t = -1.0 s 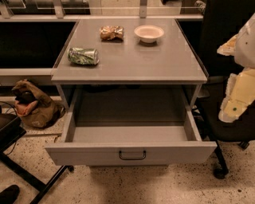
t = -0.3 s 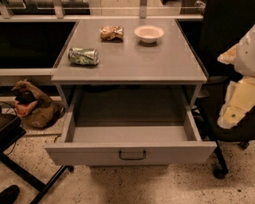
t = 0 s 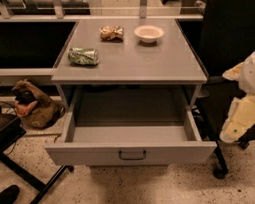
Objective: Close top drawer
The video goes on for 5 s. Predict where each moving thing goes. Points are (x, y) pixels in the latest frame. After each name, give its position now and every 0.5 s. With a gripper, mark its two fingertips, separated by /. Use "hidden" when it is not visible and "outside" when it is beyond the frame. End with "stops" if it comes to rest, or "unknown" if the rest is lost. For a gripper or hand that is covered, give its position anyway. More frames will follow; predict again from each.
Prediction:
gray drawer with black handle: (131, 124) (131, 124) (131, 124) (131, 124) (131, 124) (131, 124) (131, 124) (131, 124) (130, 123) (130, 116) (130, 113)
robot gripper: (223, 75)/(226, 140) (220, 98)/(223, 159) (218, 100)/(221, 161) (214, 122)/(216, 180) (209, 135)/(213, 191) (205, 144)/(210, 199) (195, 155)/(201, 202) (189, 154)/(195, 202) (176, 153)/(184, 197) (167, 146)/(176, 190) (161, 141)/(170, 181)

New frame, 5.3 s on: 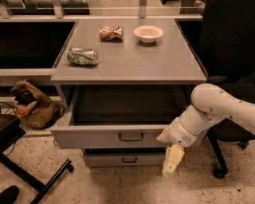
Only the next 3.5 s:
gray drawer with black handle: (130, 112) (130, 101) (130, 101) (130, 100) (130, 98) (129, 97) (129, 95) (129, 94)
robot gripper: (157, 138)/(167, 175) (153, 128)/(162, 167) (151, 126)/(161, 165) (150, 123)/(159, 162) (149, 120)/(156, 160) (148, 117)/(154, 157) (147, 115)/(151, 154) (147, 114)/(150, 152)

